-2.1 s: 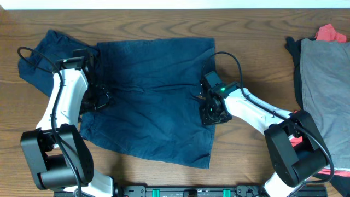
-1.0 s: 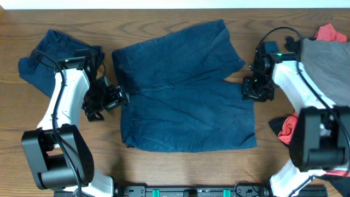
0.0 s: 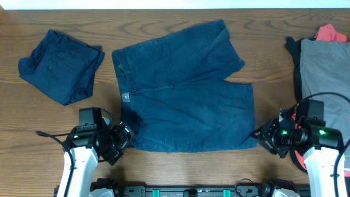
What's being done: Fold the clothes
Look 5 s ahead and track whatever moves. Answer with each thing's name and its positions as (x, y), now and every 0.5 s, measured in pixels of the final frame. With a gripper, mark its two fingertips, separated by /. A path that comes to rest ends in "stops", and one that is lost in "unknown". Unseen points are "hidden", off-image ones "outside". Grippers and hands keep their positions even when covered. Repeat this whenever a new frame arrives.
navy blue shorts: (183, 94) (183, 95) (183, 95) (183, 95) (182, 95) (182, 95) (182, 94) (184, 91) (187, 87) (185, 82) (181, 78)
robot's left gripper: (123, 152)/(137, 133) (126, 146)/(133, 135) (130, 145)/(130, 144) (130, 146)/(131, 145) (130, 146)/(131, 145) (130, 146)/(131, 145) (132, 147)/(132, 146) (135, 144)/(135, 143) (127, 121)/(128, 120) (117, 94)/(117, 93) (107, 89)/(117, 72)
robot's right gripper: (251, 135)/(256, 140) (249, 149)/(253, 154) (252, 156)/(255, 160) (252, 149)/(258, 160) (250, 141)/(256, 153) (248, 137)/(254, 149) (250, 140)/(250, 140) (276, 115)/(276, 115) (273, 71)/(273, 71) (240, 44)/(240, 44) (212, 32)/(230, 36)

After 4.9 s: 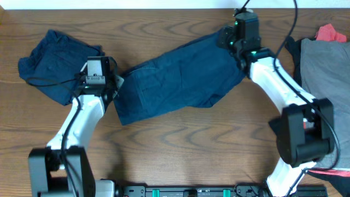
navy blue shorts: (182, 78) (179, 78) (180, 79) (182, 87) (185, 98) (185, 98) (183, 98) (173, 96) (166, 100) (166, 103) (173, 100)
robot's left gripper: (112, 85)/(114, 81) (98, 80)/(110, 58) (123, 90)/(141, 75) (132, 117)/(151, 103) (120, 111)/(141, 99) (108, 125)/(130, 111) (132, 118)/(136, 116) (124, 107)/(124, 106) (135, 100)/(136, 100) (137, 91)/(137, 91) (152, 83)/(152, 83)
robot's right gripper: (223, 30)/(227, 31) (221, 39)/(244, 44) (218, 64)/(233, 66) (228, 93)/(239, 95) (236, 88)/(255, 90) (226, 82)/(251, 83) (223, 83)/(248, 82) (214, 85)/(214, 85) (148, 114)/(148, 114) (148, 119)/(148, 119) (202, 93)/(203, 93)

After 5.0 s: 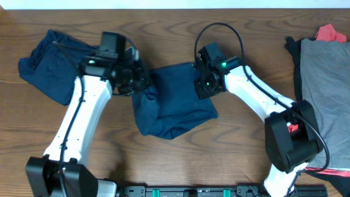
navy blue shorts: (173, 100) (180, 100) (181, 98) (180, 97) (180, 97) (190, 98) (199, 99) (199, 99) (196, 106) (210, 106) (212, 106)
robot's left gripper: (152, 83)/(152, 83) (186, 87)/(186, 87) (181, 95)/(200, 88) (141, 74)/(160, 66) (142, 101)/(160, 94) (156, 121)/(177, 116) (152, 79)/(176, 79) (151, 83)/(169, 84) (155, 117)/(167, 114) (159, 108)/(179, 105) (166, 76)/(187, 79)
robot's right gripper: (202, 93)/(203, 93) (206, 102)/(206, 102) (209, 105)/(209, 105) (211, 68)/(218, 66) (190, 109)/(194, 107) (219, 105)/(224, 105) (239, 75)/(245, 75) (215, 86)/(221, 85) (211, 110)/(218, 108) (227, 92)/(238, 92) (223, 83)/(248, 81)

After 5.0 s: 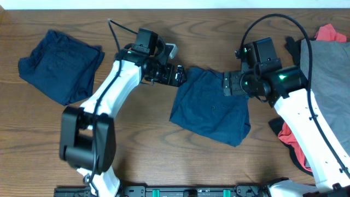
navy blue shorts: (212, 106) (212, 106) (217, 109) (133, 45) (79, 31) (66, 23) (71, 51) (72, 64) (70, 66) stops
folded navy garment: (62, 67) (62, 67) (62, 67) (62, 67) (62, 67) (62, 67) (64, 71) (65, 76) stops
robot's left gripper: (166, 76)/(187, 79) (182, 89)/(198, 89) (200, 99)/(201, 99) (133, 36)/(133, 36) (59, 20)/(60, 19) (50, 5)/(50, 5) (57, 67)/(57, 66) (52, 70)/(52, 69) (37, 85)/(42, 63) (29, 52)/(33, 45) (42, 82)/(46, 70)
robot's right gripper: (223, 83)/(248, 81) (225, 89)/(249, 87) (226, 90)/(250, 89) (228, 91)/(251, 90) stops

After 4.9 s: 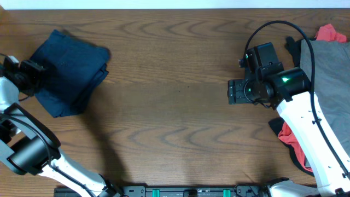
robot's left gripper: (43, 80)/(47, 68) (43, 65)/(53, 46) (124, 61)/(148, 58) (115, 105)/(144, 105) (94, 110)/(128, 111) (87, 125)/(122, 128) stops
robot's right gripper: (229, 93)/(252, 92) (224, 85)/(252, 87) (228, 72)/(256, 76) (250, 96)/(279, 102) (259, 101)/(293, 106) (265, 123)/(298, 130) (266, 125)/(300, 131) (267, 112)/(300, 113) (260, 105)/(292, 103) (253, 110)/(284, 108) (253, 110)/(284, 108)

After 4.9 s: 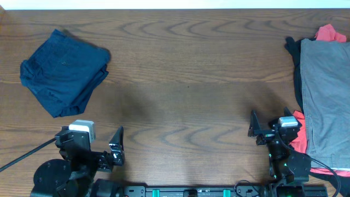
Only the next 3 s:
robot's left gripper: (87, 125)/(122, 128) (87, 125)/(122, 128) (84, 130)/(115, 125) (84, 109)/(113, 104) (92, 113)/(119, 110) stops

